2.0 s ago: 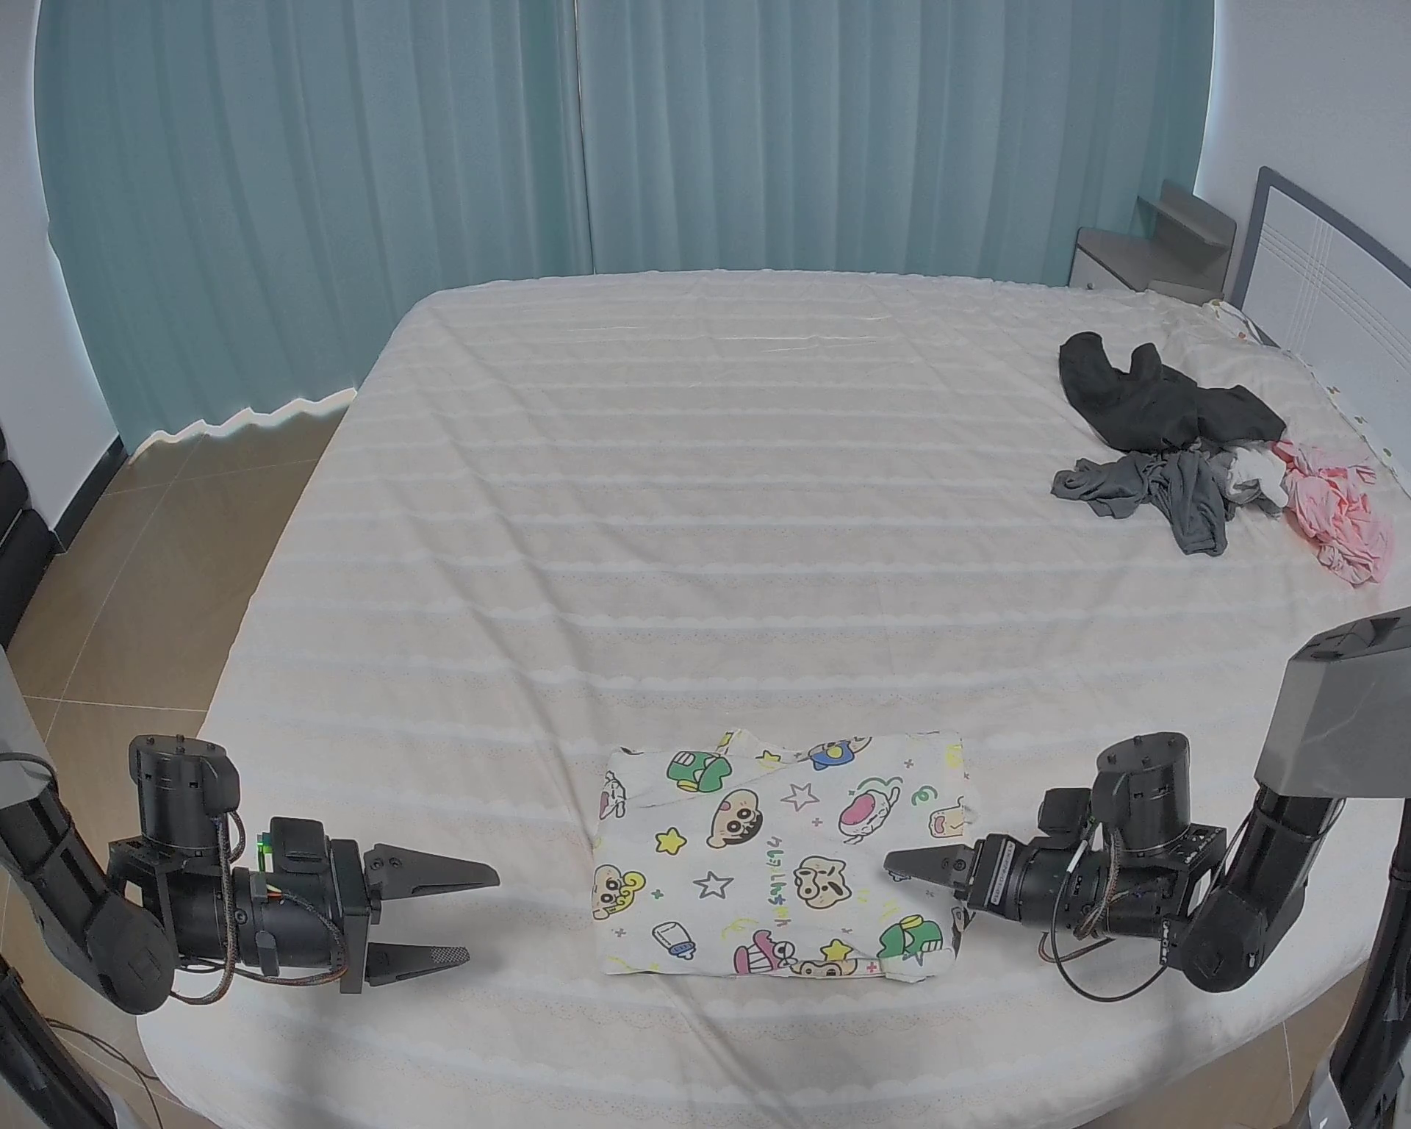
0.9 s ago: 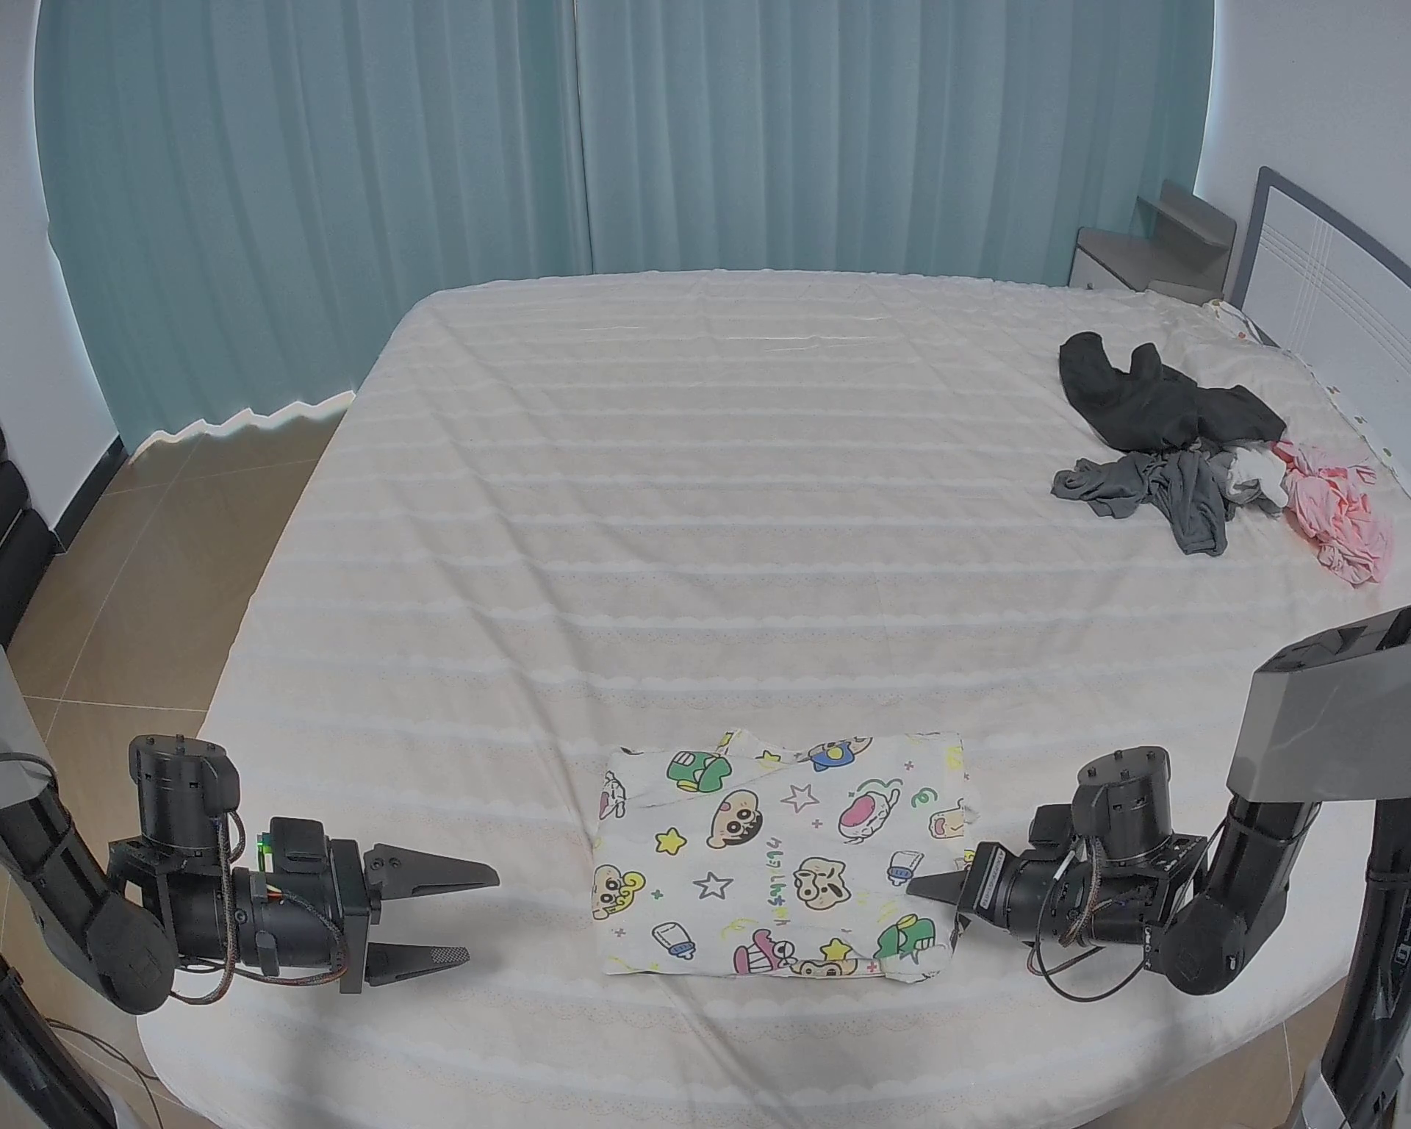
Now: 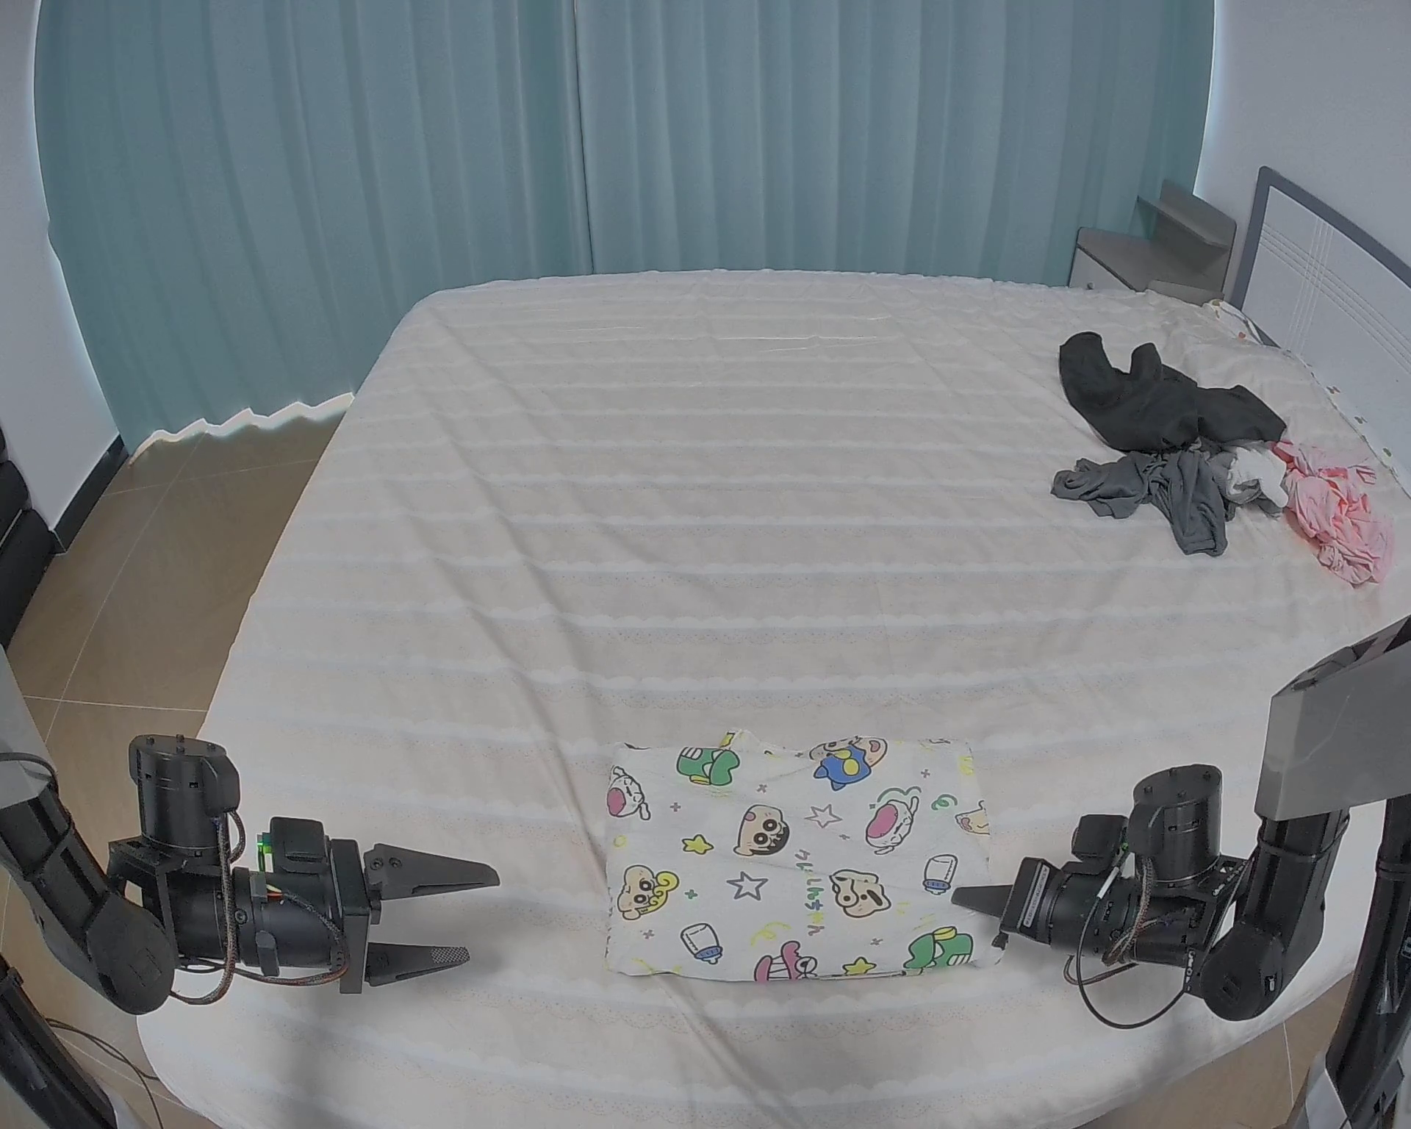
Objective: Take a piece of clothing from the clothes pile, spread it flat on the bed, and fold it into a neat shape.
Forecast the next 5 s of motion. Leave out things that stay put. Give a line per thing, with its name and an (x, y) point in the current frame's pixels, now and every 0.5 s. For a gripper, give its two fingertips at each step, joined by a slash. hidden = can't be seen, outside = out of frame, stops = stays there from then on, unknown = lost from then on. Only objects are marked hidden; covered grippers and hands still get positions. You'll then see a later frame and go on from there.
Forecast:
robot's left gripper: (462, 950)/(486, 875) (462, 950)/(486, 876) (462, 950)/(486, 875) (463, 950)/(486, 876) (464, 953)/(488, 879) (464, 953)/(488, 878) (462, 948)/(487, 874) (498, 816)/(563, 760) (575, 842)/(656, 808) (608, 836)/(689, 804) (636, 841)/(689, 822)
robot's right gripper: (956, 883)/(959, 885) (938, 885)/(1001, 906) (937, 771)/(999, 807) (914, 718)/(956, 745) (957, 718)/(959, 720) (973, 708)/(975, 710) (950, 716)/(1006, 756) (927, 782)/(990, 813) (903, 825)/(970, 850) (886, 826)/(953, 850) (849, 835)/(894, 850)

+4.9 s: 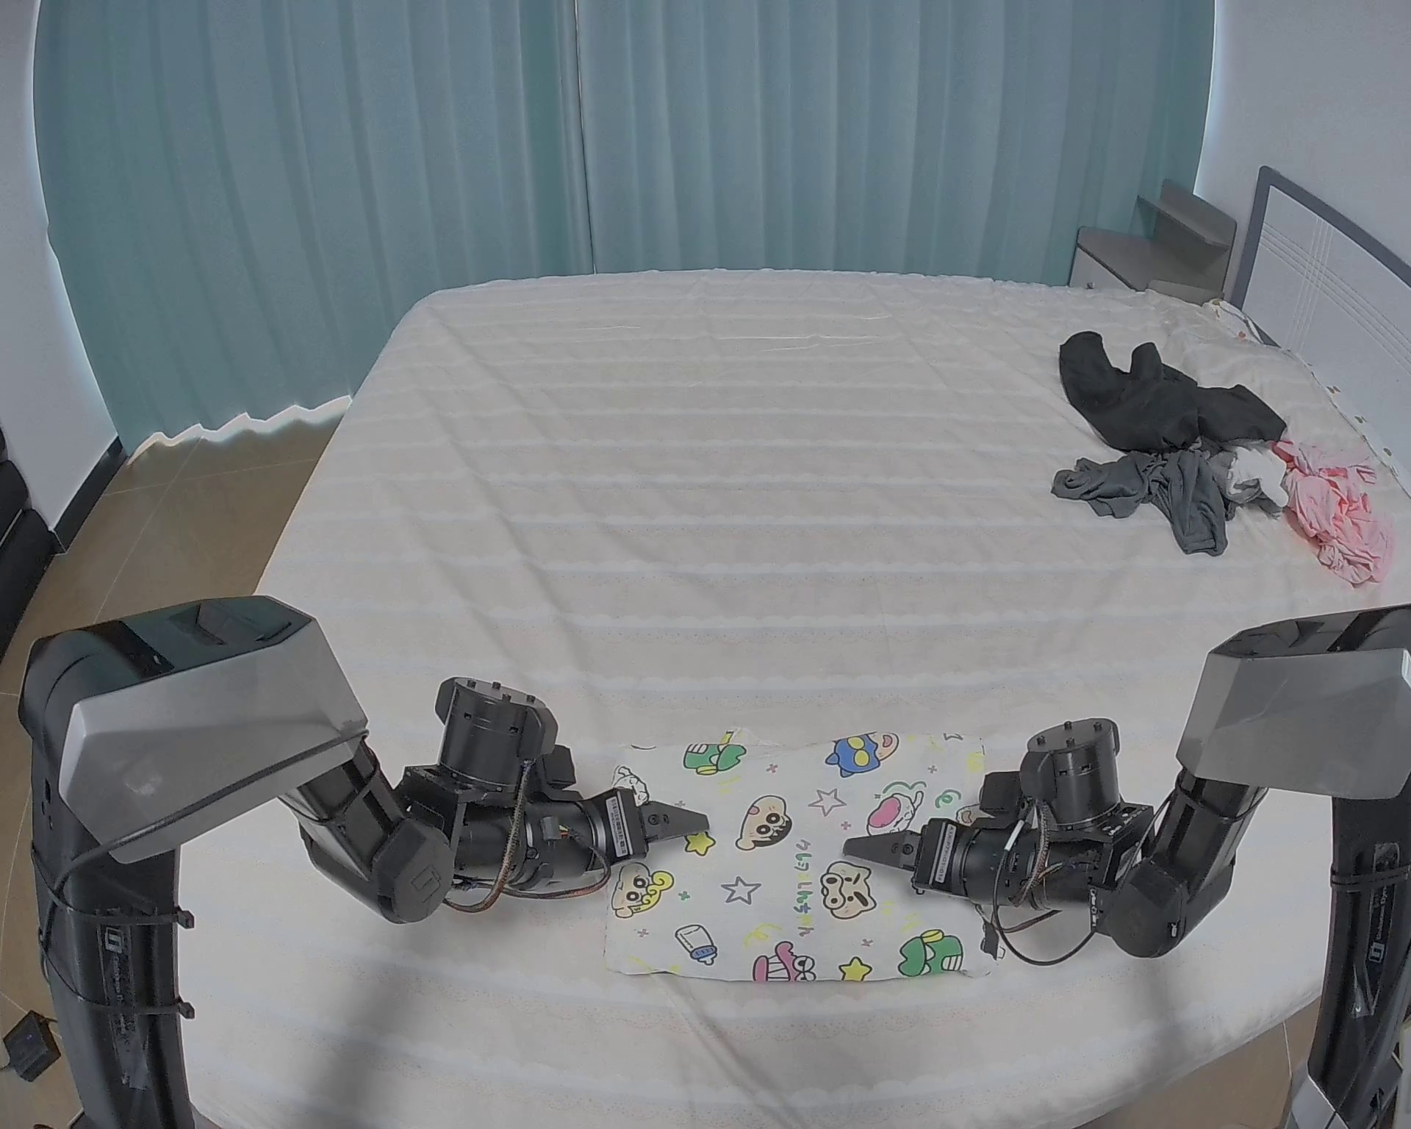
white cartoon-print garment: (802, 856) (800, 860) (798, 858) (798, 858) (797, 858) (797, 858) (796, 857) (795, 852) (794, 847) (809, 844) (834, 843)
robot's left gripper: (624, 844)/(700, 815) (664, 841)/(671, 839) (658, 829)/(665, 827) (655, 828)/(662, 825) (653, 826)/(660, 823) (653, 826)/(660, 823) (655, 827)/(663, 825) (650, 819)/(657, 816) (653, 804)/(660, 800) (690, 801)/(698, 797) (717, 803)/(725, 799)
robot's right gripper: (847, 834)/(913, 854) (863, 828)/(866, 829) (870, 830)/(873, 831) (880, 809)/(947, 835) (914, 824)/(981, 851) (875, 834)/(945, 858) (877, 840)/(896, 847) (879, 821)/(883, 823) (878, 821)/(882, 823) (906, 811)/(911, 813) (923, 800)/(928, 802)

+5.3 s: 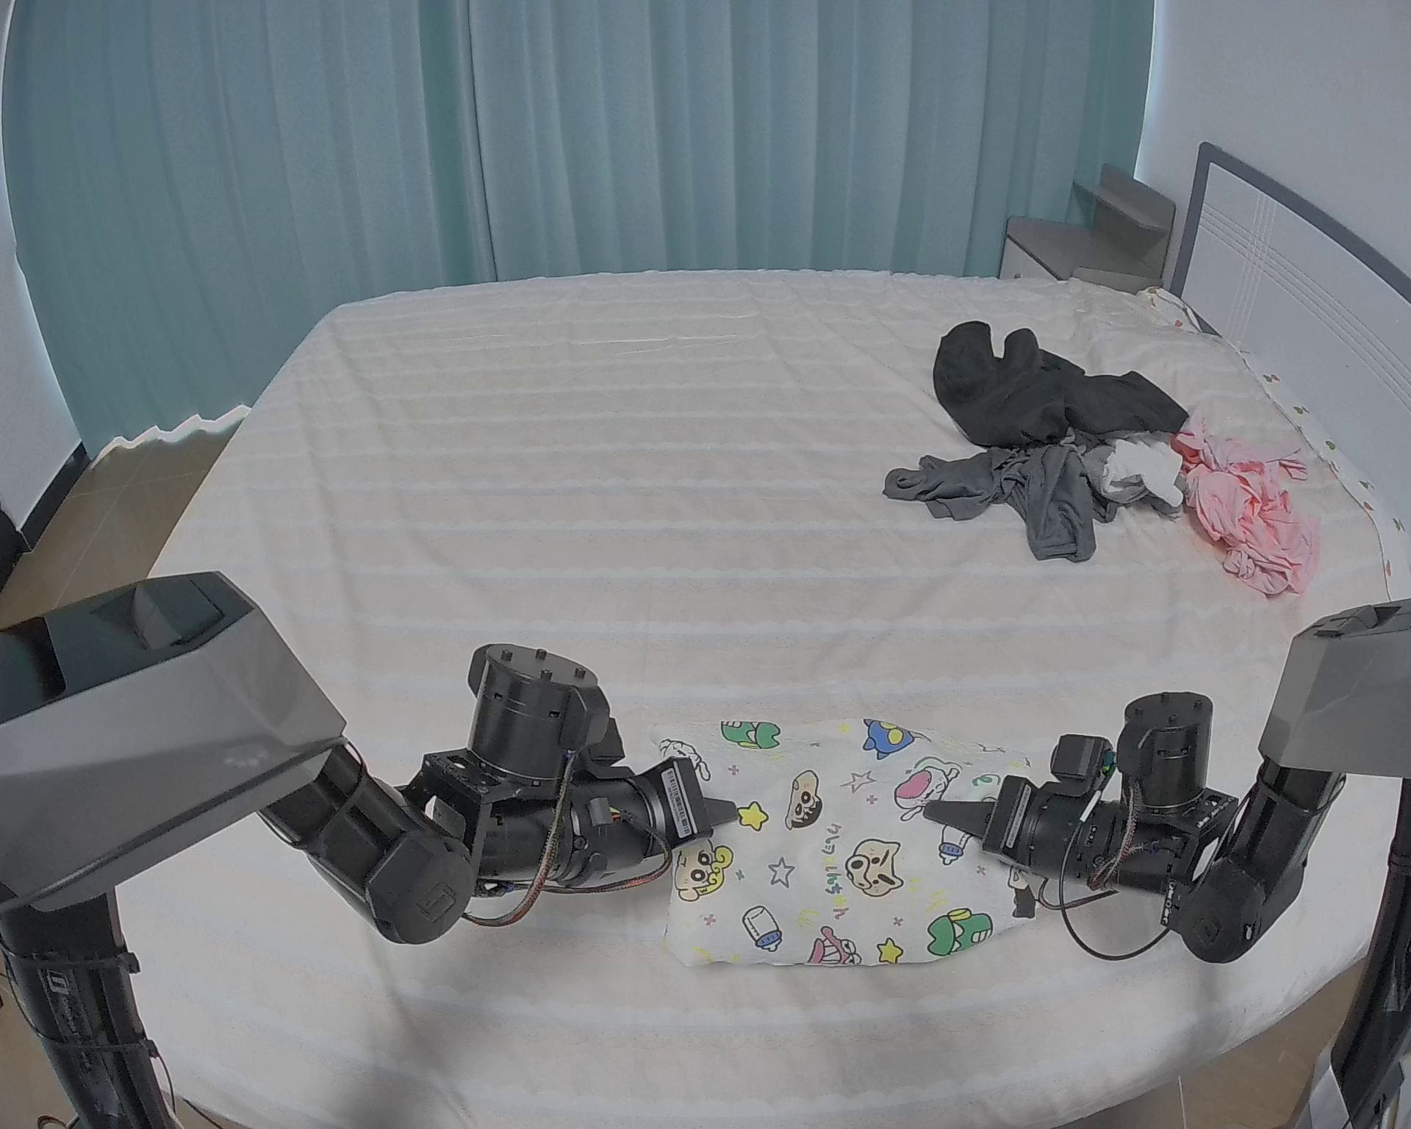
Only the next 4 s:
white cartoon-print garment: (849, 842) (842, 860) (835, 874) (827, 880) stops
robot's left gripper: (721, 806)/(728, 802) (719, 828)/(727, 824) (696, 840)/(704, 837) (646, 876)/(723, 846) (549, 830)/(640, 782) (313, 754)/(406, 709) (44, 772)/(117, 744) (29, 926)/(114, 951) unknown
robot's right gripper: (928, 797)/(933, 800) (927, 814)/(931, 817) (922, 843)/(926, 845) (906, 843)/(957, 862) (999, 758)/(1058, 791) (1177, 699)/(1233, 724) (1321, 787)/(1371, 779) (1319, 932)/(1394, 886) unknown

